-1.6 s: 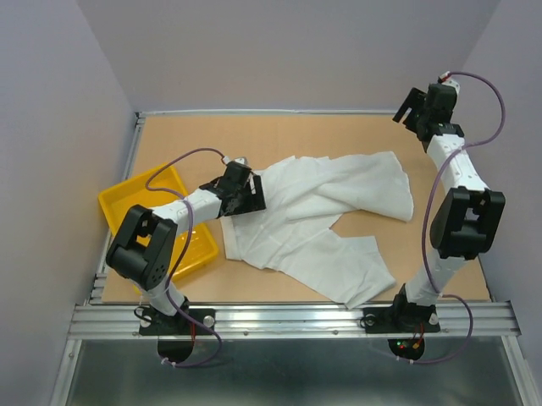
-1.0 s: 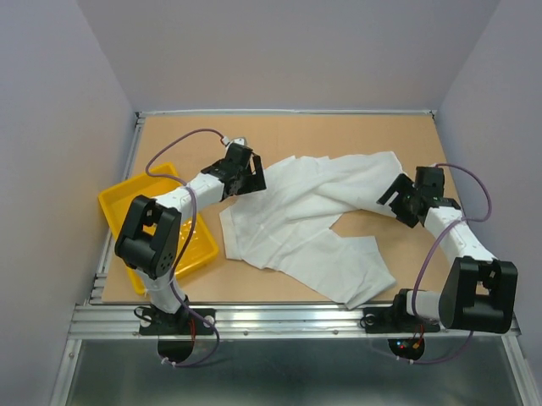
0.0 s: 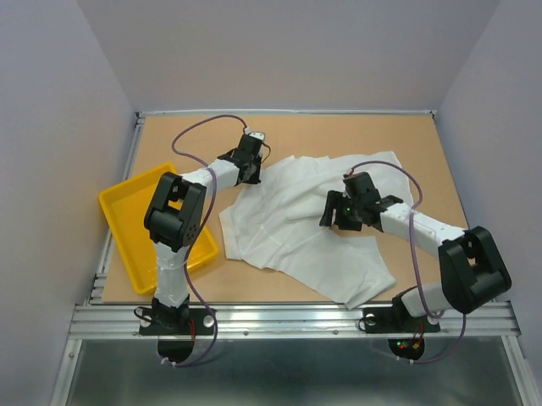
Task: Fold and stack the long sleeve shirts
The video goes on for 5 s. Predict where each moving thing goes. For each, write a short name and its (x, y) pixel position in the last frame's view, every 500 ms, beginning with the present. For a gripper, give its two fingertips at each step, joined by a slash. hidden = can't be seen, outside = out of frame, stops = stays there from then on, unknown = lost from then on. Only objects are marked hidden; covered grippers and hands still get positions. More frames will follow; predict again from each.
white long sleeve shirt: (312, 220) (310, 219) (307, 217) (308, 218) (300, 222) stops
robot's left gripper: (250, 178)/(254, 179) (252, 177)/(252, 177) (233, 161)/(233, 161) (222, 137)/(222, 137) (215, 158)/(238, 148) (298, 211)/(321, 225) (329, 227)/(345, 242) (327, 229)/(339, 241) (324, 228)/(336, 237) (326, 230)/(326, 230) (318, 230)/(318, 230)
robot's right gripper: (320, 224)/(337, 227) (314, 219)/(319, 219) (323, 237)/(324, 237) (333, 264)/(334, 264) (329, 226)/(336, 227) (375, 201)/(396, 211) (375, 200)/(393, 214) (374, 200)/(391, 214) (374, 202)/(392, 216) (378, 205)/(395, 220) (374, 215)/(385, 226)

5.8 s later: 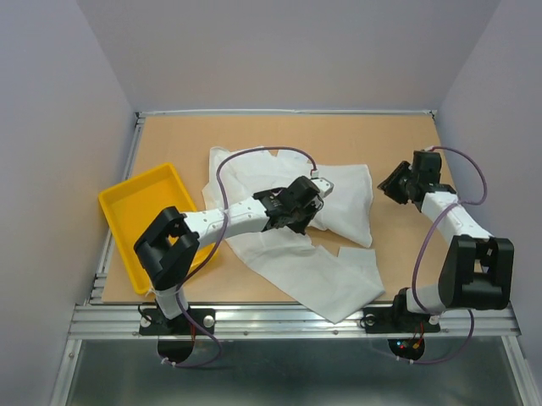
robot's left gripper: (305, 226)/(305, 226) (309, 226)/(309, 226) (305, 237)/(305, 237) (304, 242)/(304, 242) (306, 227)/(306, 227) (305, 221)/(305, 221) (300, 211)/(300, 211) (295, 218)/(295, 218) (313, 246)/(313, 246) (317, 243)/(317, 243) (317, 242)/(317, 242)
robot's right gripper: (378, 187)/(383, 192) (357, 199)/(361, 202) (349, 180)/(352, 181) (356, 162)/(361, 164) (360, 176)/(379, 184) (354, 216)/(369, 230) (358, 210)/(358, 210) (361, 151)/(375, 158) (368, 192)/(384, 200) (381, 218)/(391, 228) (378, 226)/(383, 233)

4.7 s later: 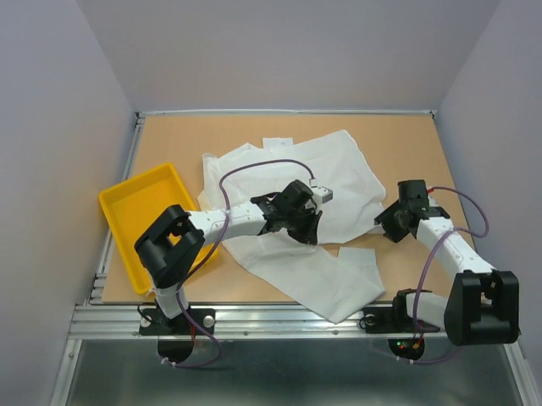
white long sleeve shirt: (295, 216) (298, 215) (302, 215) (308, 217) (318, 203) (329, 206) (333, 206) (333, 206) (333, 204) (335, 197) (317, 200)
robot's left gripper: (317, 243)/(317, 243) (317, 242)/(317, 242) (332, 236)/(332, 236) (325, 216)/(325, 216) (321, 207)/(321, 207) (313, 224)/(313, 224) (290, 229)/(290, 229) (282, 255)/(282, 255) (268, 178)/(274, 179) (263, 201)/(268, 202) (292, 252)/(299, 254)
robot's right gripper: (378, 224)/(386, 233) (383, 228)/(383, 228) (403, 190)/(403, 190) (393, 175)/(393, 175) (386, 129)/(386, 129) (437, 201)/(439, 203) (391, 179)/(411, 191) (338, 221)/(358, 228) (344, 227)/(362, 235) (359, 199)/(375, 209) (334, 165)/(354, 171)

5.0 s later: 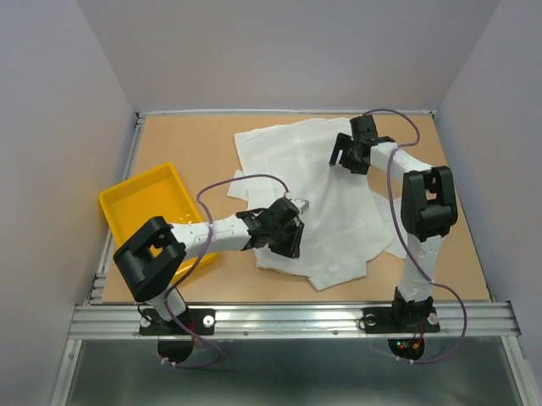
white long sleeve shirt: (317, 200) (316, 202) (316, 204) (315, 208) (314, 213) (312, 218) (317, 213) (327, 202) (333, 195) stops
robot's left gripper: (292, 252)/(299, 254) (278, 176)/(292, 178) (266, 186)/(278, 188) (263, 188)/(275, 188) (255, 211)/(268, 209) (252, 171)/(265, 170) (245, 184)/(258, 183) (244, 201)/(256, 198) (245, 197)/(265, 192) (227, 204)/(249, 197) (226, 212)/(248, 205)
robot's right gripper: (334, 165)/(354, 171) (390, 206)/(405, 218) (396, 217)/(401, 223) (416, 182)/(420, 189) (385, 150)/(397, 161) (366, 217)/(377, 229) (376, 218)/(384, 229) (399, 173)/(409, 184) (359, 165)/(376, 172) (309, 247)/(329, 242) (315, 274)/(332, 265)

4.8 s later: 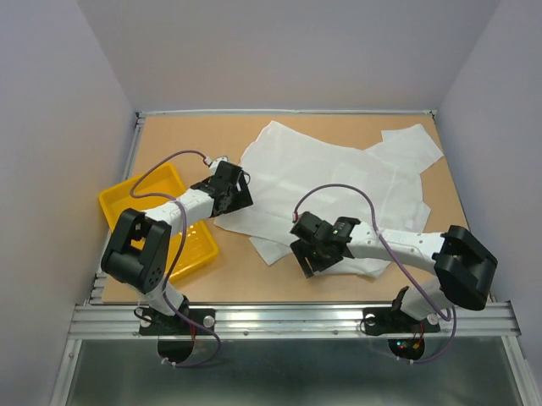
white long sleeve shirt: (333, 195) (333, 194) (333, 194) (332, 194) (332, 194) (332, 192) (332, 190) (332, 187) stops
robot's left gripper: (225, 209)/(247, 202) (226, 208)/(247, 201) (220, 194)/(241, 183) (216, 216)/(231, 204) (212, 223)/(225, 209) (216, 211)/(216, 211) (213, 186)/(213, 186) (222, 171)/(222, 171) (233, 163)/(233, 163) (231, 159)/(248, 155) (234, 151)/(255, 147)
robot's right gripper: (308, 272)/(326, 262) (325, 270)/(331, 267) (325, 255)/(325, 255) (327, 253)/(327, 253) (327, 253)/(327, 253) (328, 252)/(328, 252) (333, 236)/(333, 236) (342, 220)/(342, 220) (349, 212)/(349, 212) (352, 210)/(364, 208) (375, 213)/(387, 220)

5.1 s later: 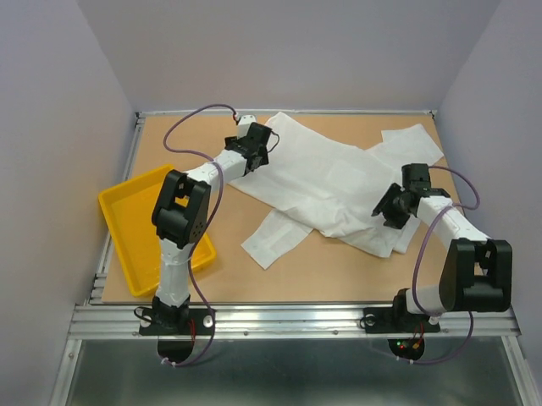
white long sleeve shirt: (333, 184) (325, 184) (315, 180) (311, 178) (311, 178) (313, 178) (313, 178) (313, 178) (314, 178) (315, 175) (315, 172)
robot's left gripper: (235, 161)/(256, 158) (227, 184)/(247, 179) (219, 211)/(238, 202) (219, 208)/(239, 199) (219, 205)/(238, 196) (218, 204)/(237, 194) (258, 213)/(285, 217) (279, 263)/(298, 280) (294, 273)/(294, 273) (299, 230)/(299, 230) (291, 133)/(291, 133)
robot's right gripper: (374, 215)/(385, 223) (375, 212)/(384, 221) (372, 187)/(384, 196) (379, 190)/(394, 201) (398, 216)/(401, 221) (405, 221)/(405, 221) (401, 206)/(414, 225) (388, 209)/(405, 227) (388, 210)/(405, 228) (388, 198)/(405, 215) (368, 200)/(386, 213)

